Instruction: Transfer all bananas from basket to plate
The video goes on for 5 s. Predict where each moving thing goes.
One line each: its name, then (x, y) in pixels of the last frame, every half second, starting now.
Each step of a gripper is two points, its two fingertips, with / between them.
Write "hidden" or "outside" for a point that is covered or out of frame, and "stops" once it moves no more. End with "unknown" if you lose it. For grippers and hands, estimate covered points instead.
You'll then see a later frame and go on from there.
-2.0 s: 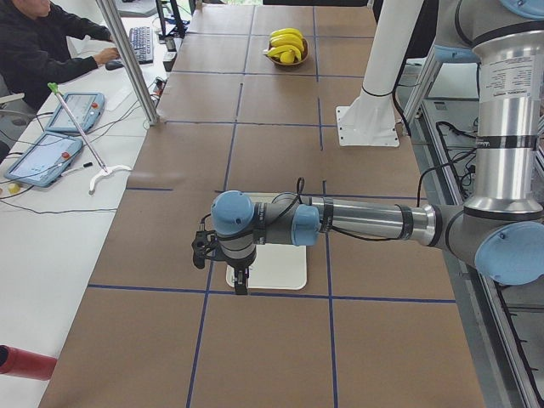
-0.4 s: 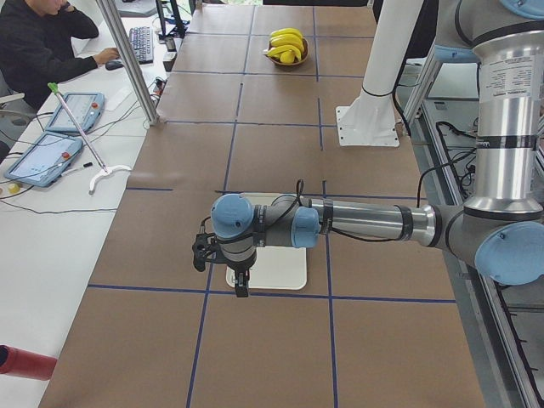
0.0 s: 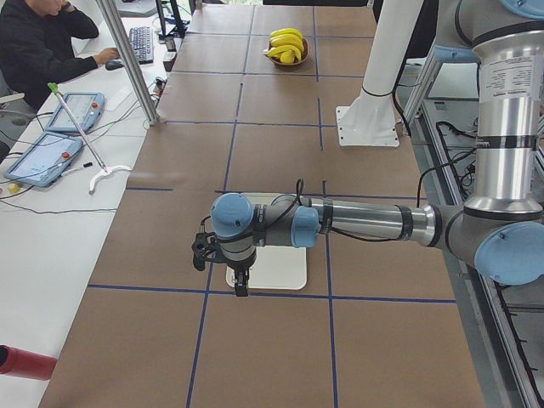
robot's left gripper: (244, 289)/(245, 258) (242, 285)/(243, 254) (241, 284)/(243, 253) (240, 280)/(241, 249) stops
robot's right gripper: outside outside outside (272, 6)/outside (286, 14)/(285, 8) (289, 23)/(288, 17) (289, 27)/(288, 20) (291, 31)/(290, 24) (292, 33)/(291, 27) stops

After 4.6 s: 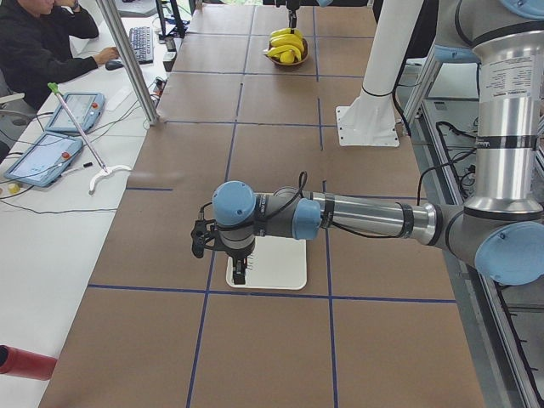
bright yellow banana: (287, 33) (288, 31) (289, 29) (288, 22) (285, 8) (271, 4) (250, 10) (261, 40) (269, 54) (274, 64) (280, 73)
robot's left gripper: (241, 277)/(242, 246) (241, 277)/(242, 246) (241, 277)/(242, 246) (239, 275)/(241, 245) (240, 273)/(241, 242) (237, 265)/(238, 234) (228, 229)/(229, 203) (226, 182)/(226, 158) (230, 140)/(227, 117) (244, 105)/(240, 82) (258, 90)/(253, 68)
robot's right gripper: (293, 34)/(291, 28) (293, 35)/(292, 30) (293, 34)/(292, 31) (295, 23)/(295, 21) (290, 8)/(289, 6) outside (257, 12)/(257, 11) (268, 41)/(268, 40) (273, 57)/(273, 57) (277, 64)/(277, 64) (284, 73)/(283, 73)

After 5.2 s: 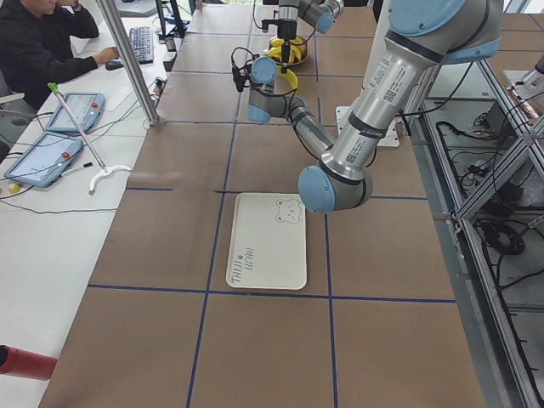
bright yellow banana: (282, 76) (284, 77) (284, 77) (284, 77) (284, 77) (269, 94) (264, 138) (264, 192) (264, 240) (264, 259) (264, 262)
robot's left gripper: (262, 88)/(257, 66) (270, 84)/(264, 62) (271, 83)/(266, 62) (269, 78)/(267, 68) (269, 77)/(268, 69) (259, 90)/(256, 82) (240, 151)/(239, 143) (249, 213)/(247, 205) (250, 244)/(248, 236) (252, 260)/(250, 252) (253, 264)/(250, 253)
robot's right gripper: (285, 74)/(284, 74) (286, 75)/(285, 75) (286, 75)/(285, 75) (286, 75)/(285, 75) (285, 72)/(285, 73) (284, 68)/(284, 70) (275, 64)/(276, 65) (269, 63)/(272, 63) stops

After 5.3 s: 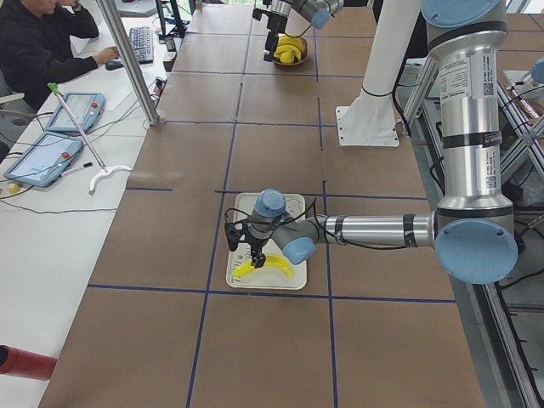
robot's left gripper: (253, 263)/(247, 242) (252, 234)/(246, 212) (254, 190)/(249, 169) (262, 174)/(256, 154) (263, 166)/(257, 147) stops
robot's right gripper: (267, 62)/(270, 62) (263, 58)/(267, 57) (269, 50)/(271, 44) (279, 39)/(279, 31) (285, 35)/(286, 26) (288, 37)/(289, 29) (290, 40)/(290, 32) (293, 44)/(293, 37) (293, 44)/(293, 38) (293, 44)/(293, 39) (292, 38)/(292, 34)

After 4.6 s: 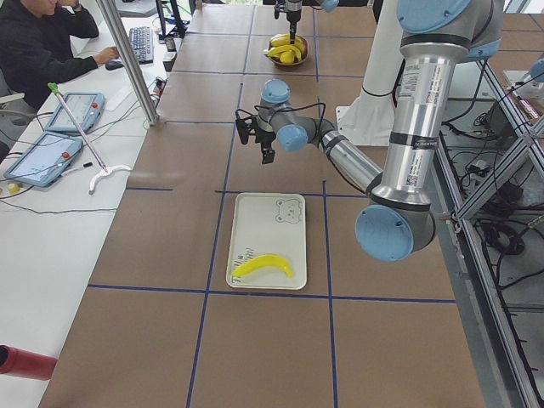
golden yellow banana: (288, 40) (285, 29) (278, 26) (268, 38) (278, 54) (289, 69) (292, 72) (294, 73) (294, 73) (294, 73) (293, 82)
robot's left gripper: (264, 163)/(258, 144) (264, 163)/(258, 144) (264, 160)/(258, 141) (262, 141)/(257, 121) (268, 107)/(262, 85) (273, 92)/(267, 69) (273, 85)/(268, 62) (284, 84)/(279, 62) (285, 83)/(281, 63) (285, 76)/(283, 68) (278, 80)/(277, 73)
robot's right gripper: (293, 44)/(293, 39) (291, 34)/(292, 31) (282, 21)/(283, 20) (270, 40)/(270, 38) (278, 63)/(278, 62) (289, 68)/(287, 67) (297, 72)/(295, 72) (298, 72)/(296, 72) (298, 72)/(296, 72) (298, 71)/(296, 71) (299, 66)/(296, 67)

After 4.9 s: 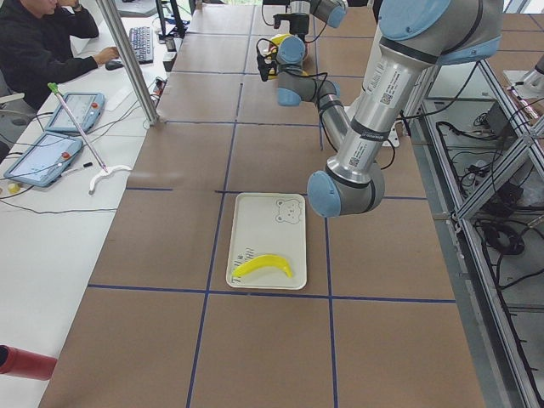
golden yellow banana: (294, 73) (289, 118) (284, 162) (279, 206) (276, 221) (272, 234) (270, 242) (270, 244) stops
robot's left gripper: (282, 78)/(280, 70) (263, 112)/(261, 105) (263, 172)/(260, 166) (268, 211)/(266, 204) (262, 235)/(260, 229) (261, 244)/(258, 237) (261, 246)/(257, 234) (258, 226)/(253, 207) (251, 185)/(247, 165) (256, 164)/(251, 143) (263, 149)/(259, 130)
robot's right gripper: (299, 66)/(296, 68) (295, 63)/(293, 65) (284, 59)/(283, 60) (278, 57)/(278, 56) (277, 56)/(278, 56) (277, 56)/(278, 55) (276, 55)/(277, 55) (273, 51)/(274, 51) (271, 42)/(273, 39) (283, 34)/(283, 28) (291, 35)/(292, 26)

